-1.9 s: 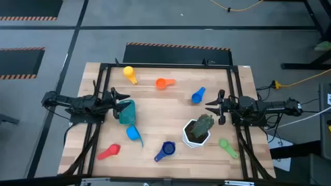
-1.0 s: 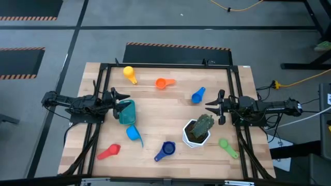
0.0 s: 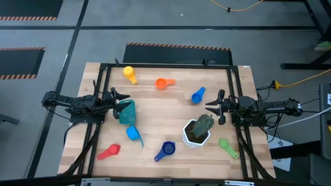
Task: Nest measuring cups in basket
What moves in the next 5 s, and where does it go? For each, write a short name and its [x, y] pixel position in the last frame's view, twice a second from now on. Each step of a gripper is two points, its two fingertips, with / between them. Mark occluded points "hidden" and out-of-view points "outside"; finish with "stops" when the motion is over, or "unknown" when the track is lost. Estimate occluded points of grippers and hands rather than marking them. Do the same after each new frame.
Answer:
robot's right gripper: [205, 108]/[205, 104] [205, 108]/[205, 104] [206, 108]/[206, 102] [206, 109]/[206, 100] [210, 105]/[211, 96] [206, 110]/[206, 101] [203, 110]/[203, 101] [201, 105]/[202, 96] [197, 105]/[197, 96] [197, 104]/[198, 96] [197, 103]/[197, 101]

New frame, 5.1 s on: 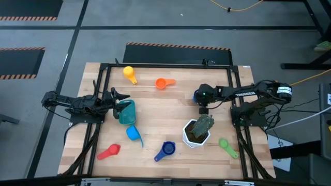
blue measuring cup: [199, 95] [188, 87] [174, 89] [173, 94] [171, 99] [170, 102] stops
robot's right gripper: [196, 102]/[196, 101] [185, 94]/[185, 94] [173, 98]/[173, 97] [170, 108]/[169, 108] [170, 109]/[170, 108] [170, 110]/[170, 108] [170, 109]/[170, 107] [170, 109]/[170, 108] [170, 112]/[170, 110] [171, 113]/[168, 106] [171, 112]/[168, 105]

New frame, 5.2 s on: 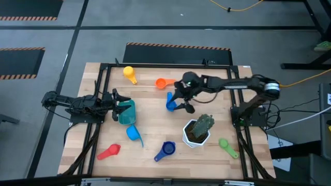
robot's left gripper: [131, 99]/[131, 106] [131, 98]/[131, 105] [127, 92]/[127, 98] [131, 96]/[130, 102] [146, 112]/[145, 118] [147, 125]/[147, 131] [142, 127]/[141, 132] [139, 126]/[137, 132] [136, 129]/[134, 135] stops
robot's right gripper: [174, 109]/[171, 101] [196, 104]/[192, 95] [209, 107]/[206, 97] [208, 109]/[205, 99] stops

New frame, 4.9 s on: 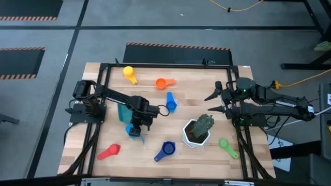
light blue measuring cup: [133, 132] [133, 132] [143, 130] [155, 128] [165, 119] stops
robot's left gripper: [137, 129]/[136, 135] [136, 131]/[135, 136] [134, 136]/[134, 136] [146, 141]/[146, 141] [166, 121]/[166, 122] [166, 123]/[166, 124] [166, 121]/[166, 125] [168, 121]/[168, 126] [164, 109]/[163, 114] [143, 81]/[144, 87] [137, 79]/[139, 84]

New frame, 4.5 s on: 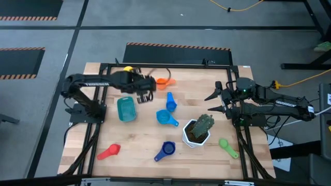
robot's left gripper: [143, 81]/[144, 87] [137, 79]/[139, 84] [137, 79]/[140, 83] [134, 80]/[137, 84] [134, 81]/[137, 85] [134, 81]/[137, 84] [132, 80]/[135, 84] [131, 80]/[134, 83] [132, 81]/[134, 83] [134, 82]/[134, 82] [137, 85]/[137, 85]

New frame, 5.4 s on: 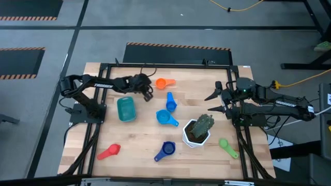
yellow measuring cup: [140, 83] [155, 87] [162, 93] [168, 99] [176, 94] [181, 87] [181, 87] [181, 87] [184, 82] [185, 71] [183, 64]
robot's left gripper: [150, 88]/[150, 88] [163, 92]/[163, 92] [168, 98]/[168, 98] [172, 102]/[172, 102] [177, 95]/[177, 95] [180, 88]/[180, 88] [180, 88]/[180, 88] [180, 87]/[180, 88] [180, 84]/[180, 87] [171, 65]/[173, 70] [168, 65]/[171, 69]
robot's right gripper: [208, 110]/[205, 100] [208, 110]/[205, 100] [208, 110]/[205, 100] [202, 101]/[201, 92] [204, 96]/[201, 86] [192, 89]/[190, 79] [182, 92]/[180, 83] [181, 89]/[180, 86] [180, 87]/[180, 86] [184, 69]/[184, 68] [181, 65]/[181, 65]

